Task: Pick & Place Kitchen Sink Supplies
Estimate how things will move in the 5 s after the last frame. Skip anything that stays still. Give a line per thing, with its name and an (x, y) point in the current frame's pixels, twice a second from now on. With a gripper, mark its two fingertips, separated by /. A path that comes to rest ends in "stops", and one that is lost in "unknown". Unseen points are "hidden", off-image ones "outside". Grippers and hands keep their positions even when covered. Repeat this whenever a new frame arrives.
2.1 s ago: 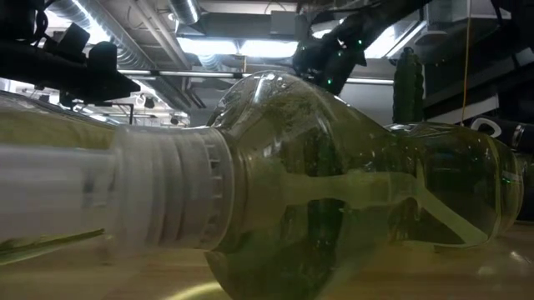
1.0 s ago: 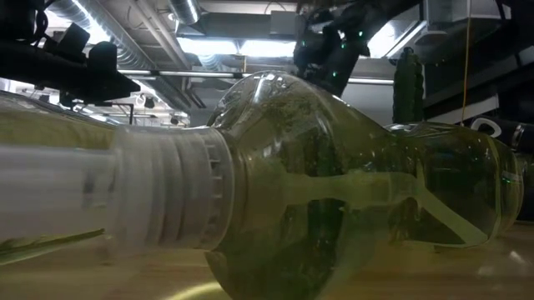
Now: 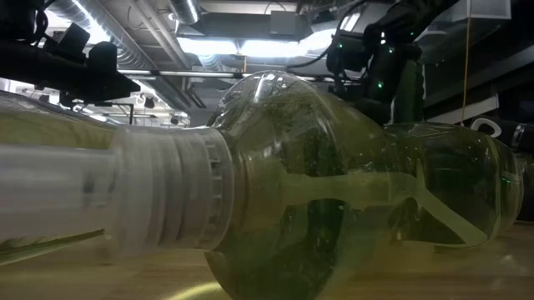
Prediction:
robot's left gripper: (130, 93)/(139, 88) (130, 93)/(139, 88) (130, 93)/(139, 88) (130, 93)/(139, 88) (130, 93)/(139, 88) (130, 93)/(139, 88) (133, 57)/(138, 46) (155, 77)/(163, 73) (159, 127)/(172, 124) (171, 166)/(184, 163) (219, 164)/(230, 158)
robot's right gripper: (348, 155)/(348, 154) (342, 149)/(345, 145) (308, 130)/(310, 126) (263, 101)/(263, 99) (256, 107)/(258, 106) (265, 119)/(266, 118) (267, 120)/(267, 120) (269, 122)/(269, 123) (273, 125)/(271, 125) (276, 128)/(274, 128) (276, 128)/(274, 128)

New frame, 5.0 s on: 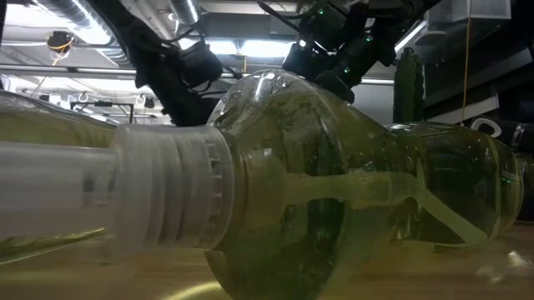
robot's left gripper: (219, 164)/(230, 158) (251, 105)/(256, 94) (222, 45)/(220, 33) (171, 44)/(161, 31) (162, 39)/(148, 23) (148, 48)/(137, 35) (146, 78)/(139, 68) stops
robot's right gripper: (276, 128)/(274, 128) (276, 128)/(274, 128) (277, 129)/(274, 129) (277, 131)/(275, 131) (270, 125)/(269, 125) (270, 125)/(269, 125) (269, 124)/(268, 124) (269, 124)/(268, 124) (267, 117)/(265, 119) (276, 104)/(265, 105) (292, 99)/(266, 102)

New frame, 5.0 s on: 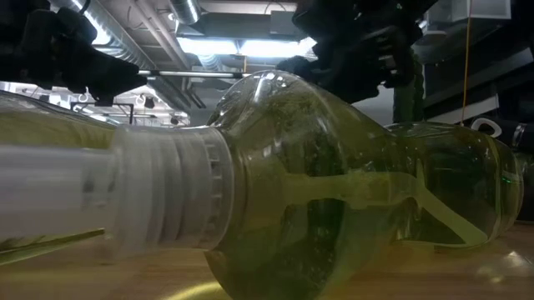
yellow dish soap bottle: hidden hidden hidden hidden hidden hidden hidden hidden (260, 98) (242, 77) (223, 97)
robot's right gripper: (292, 99)/(266, 102) (227, 66)/(207, 55) (254, 140)/(243, 129) (309, 156)/(305, 155) (327, 170)/(336, 167) (327, 181)/(334, 179) (318, 171)/(320, 171) (267, 97)/(269, 98) (252, 42)/(253, 44) (229, 10)/(231, 12) (197, 30)/(198, 31)

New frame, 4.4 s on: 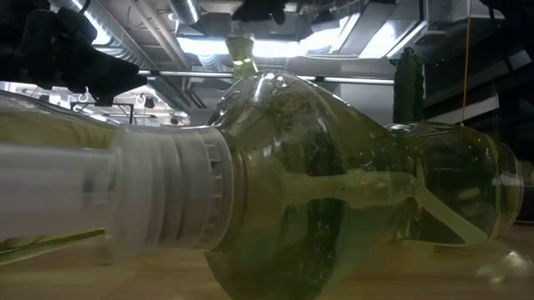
yellow dish soap bottle: (246, 73) (227, 93) (208, 113) (193, 129) stops
robot's right gripper: (234, 14)/(235, 16) (202, 23)/(204, 24) (192, 64)/(194, 65) (189, 77)/(194, 79) (189, 81)/(193, 83) (192, 79)/(201, 86) (221, 80)/(230, 86) (283, 95)/(291, 105) (330, 120)/(339, 122) (371, 157)/(384, 153) (332, 160)/(343, 157)

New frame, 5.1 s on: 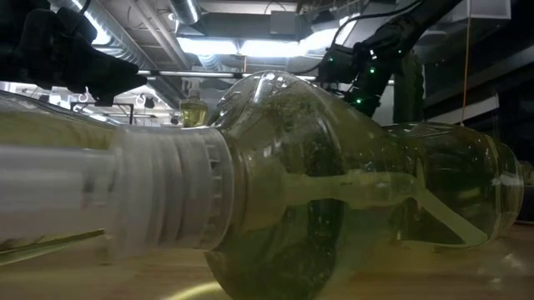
robot's right gripper: (326, 159)/(337, 155) (364, 169)/(376, 161) (373, 177)/(384, 168) (368, 173)/(371, 164) (364, 170)/(362, 163) (373, 192)/(373, 184) (374, 193)/(375, 190) (334, 171)/(336, 172) (298, 132)/(299, 136) (259, 86)/(258, 93) (241, 54)/(240, 61)

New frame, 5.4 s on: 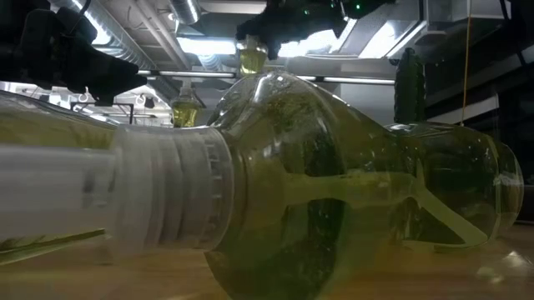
yellow dish soap bottle: (249, 89) (222, 73) (206, 97) (198, 115) (194, 122) stops
robot's right gripper: (235, 22)/(234, 28) outside/(219, 1) (193, 24)/(194, 28) (189, 50)/(191, 54) (186, 62)/(189, 68) (196, 48)/(201, 61) (238, 56)/(241, 77) (293, 48)/(292, 71) (349, 55)/(348, 80) (402, 101)/(398, 131) (459, 160)/(452, 183)

